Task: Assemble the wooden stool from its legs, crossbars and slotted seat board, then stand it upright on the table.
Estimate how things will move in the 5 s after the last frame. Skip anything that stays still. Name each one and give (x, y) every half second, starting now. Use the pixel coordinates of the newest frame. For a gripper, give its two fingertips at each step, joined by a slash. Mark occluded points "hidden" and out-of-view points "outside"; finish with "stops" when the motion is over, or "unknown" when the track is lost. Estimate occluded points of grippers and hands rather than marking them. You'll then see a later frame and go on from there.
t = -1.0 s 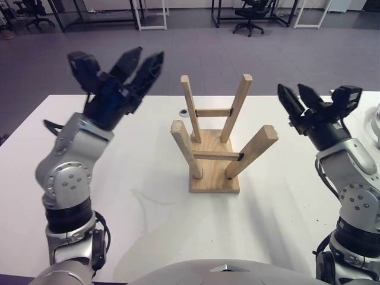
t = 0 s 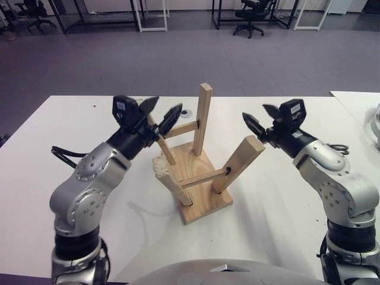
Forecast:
wooden stool: (197, 159) (197, 159) (197, 159) (198, 159) (202, 159) (205, 158) (211, 153) (217, 147) (216, 140) (215, 152) (215, 157)
left gripper: (159, 97)/(182, 104) (156, 87)/(177, 101) (154, 123)/(171, 138) (126, 131)/(141, 139) (131, 149)/(144, 160) (136, 163)/(148, 178) (145, 167)/(159, 179) (153, 170)/(171, 181) (148, 147)/(167, 158) (147, 146)/(164, 159) (161, 160)/(170, 181)
right gripper: (262, 105)/(242, 112) (257, 96)/(241, 104) (248, 110)/(235, 121) (262, 125)/(248, 133) (268, 139)/(255, 148) (273, 152)/(260, 162) (270, 159)/(257, 168) (268, 165)/(255, 174) (272, 154)/(257, 164) (277, 152)/(265, 166) (261, 160)/(252, 181)

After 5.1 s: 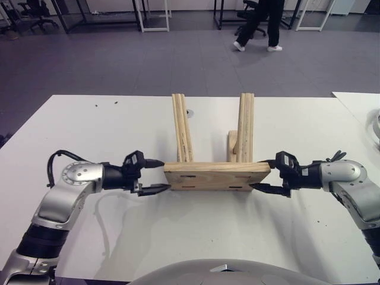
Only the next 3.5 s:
wooden stool: (215, 157) (215, 144) (216, 132) (211, 141) (205, 154) stops
left gripper: (164, 163)/(171, 186) (163, 140)/(168, 155) (162, 116)/(165, 125) (161, 123)/(166, 125) (161, 137)/(167, 134) (136, 127)/(145, 114) (102, 115)/(126, 114) (118, 107)/(143, 109)
right gripper: (257, 162)/(249, 185) (262, 153)/(256, 169) (267, 143)/(262, 153) (267, 143)/(263, 145) (266, 145)/(263, 140) (274, 130)/(278, 119) (321, 145)/(299, 139) (330, 134)/(306, 131)

